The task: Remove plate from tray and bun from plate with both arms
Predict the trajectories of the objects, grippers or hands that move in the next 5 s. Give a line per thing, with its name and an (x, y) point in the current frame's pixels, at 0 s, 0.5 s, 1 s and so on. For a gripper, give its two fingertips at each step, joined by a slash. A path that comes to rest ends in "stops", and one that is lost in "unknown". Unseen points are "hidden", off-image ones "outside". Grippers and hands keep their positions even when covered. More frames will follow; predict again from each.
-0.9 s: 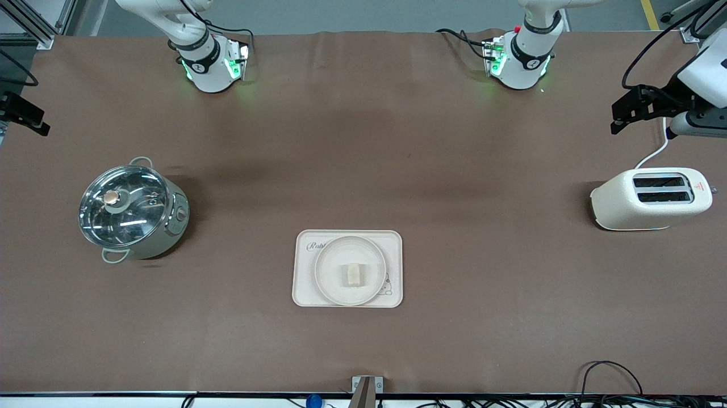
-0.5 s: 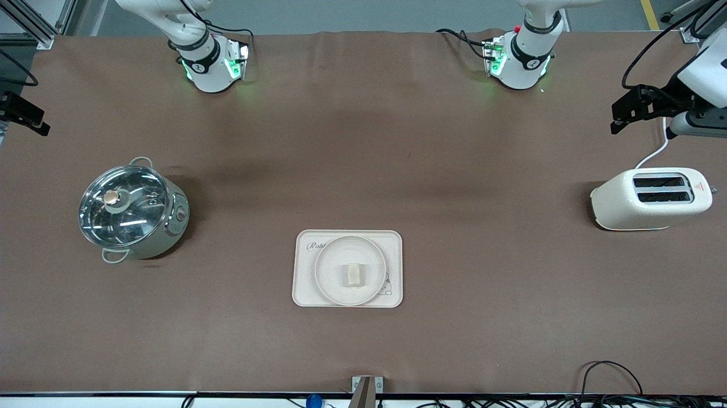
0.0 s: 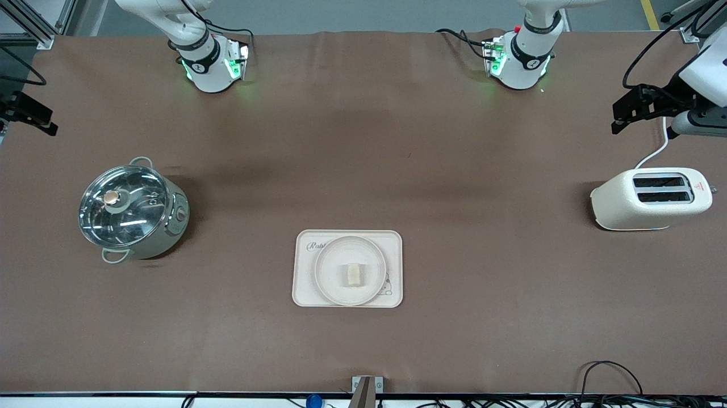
round cream plate: (351, 271) (351, 271) (351, 271) (351, 271) (351, 271) (351, 271) (354, 247) (360, 210) (365, 173) (363, 170) (356, 186)
small pale bun: (354, 274) (354, 274) (354, 274) (354, 274) (354, 274) (354, 274) (358, 249) (363, 211) (368, 172) (367, 170) (362, 188)
robot's left gripper: (615, 131)/(666, 135) (612, 135)/(662, 140) (608, 140)/(657, 144) (608, 141)/(657, 145) (608, 141)/(657, 145) (606, 142)/(655, 147) (606, 142)/(655, 147) (606, 142)/(655, 147) (600, 144)/(648, 149) (540, 167)/(584, 169) (495, 194)/(534, 196)
robot's right gripper: (4, 128)/(54, 131) (100, 157)/(137, 158) (212, 224)/(243, 225) (276, 243)/(303, 246) (297, 250)/(322, 253) (319, 267)/(333, 270) (316, 275)/(318, 275) (343, 229)/(345, 229) (344, 168)/(346, 168) (317, 176)/(319, 175) (322, 187)/(324, 187)

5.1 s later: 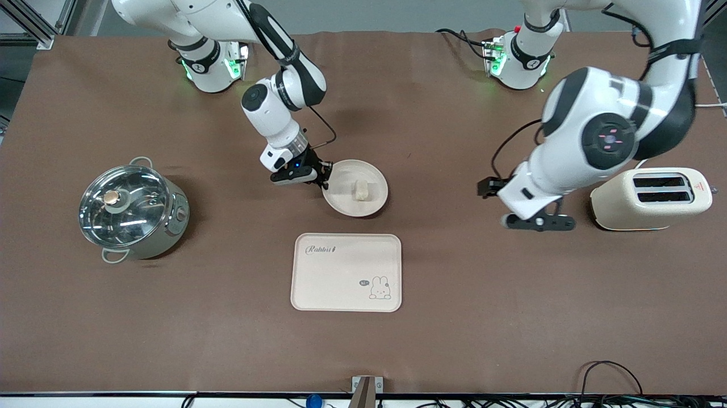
small pale bun: (361, 190) (361, 199) hidden hidden hidden hidden hidden hidden hidden (493, 264) (493, 264)
robot's left gripper: (487, 195)/(526, 196) (409, 193)/(444, 189) (360, 199)/(390, 193) (345, 197)/(369, 193) (353, 199)/(366, 197) (364, 218)/(374, 216) (475, 267)/(485, 263) (493, 268)/(506, 262) (493, 274)/(521, 261) (537, 258)/(577, 247) (595, 178)/(649, 176)
robot's right gripper: (323, 188)/(325, 188) (318, 191)/(326, 191) (305, 191)/(330, 191) (262, 196)/(288, 194) (148, 165)/(182, 162) (14, 113)/(62, 119) (8, 111)/(57, 117) (6, 109)/(57, 116) (10, 121)/(62, 127) (13, 128)/(64, 133) outside/(52, 131)

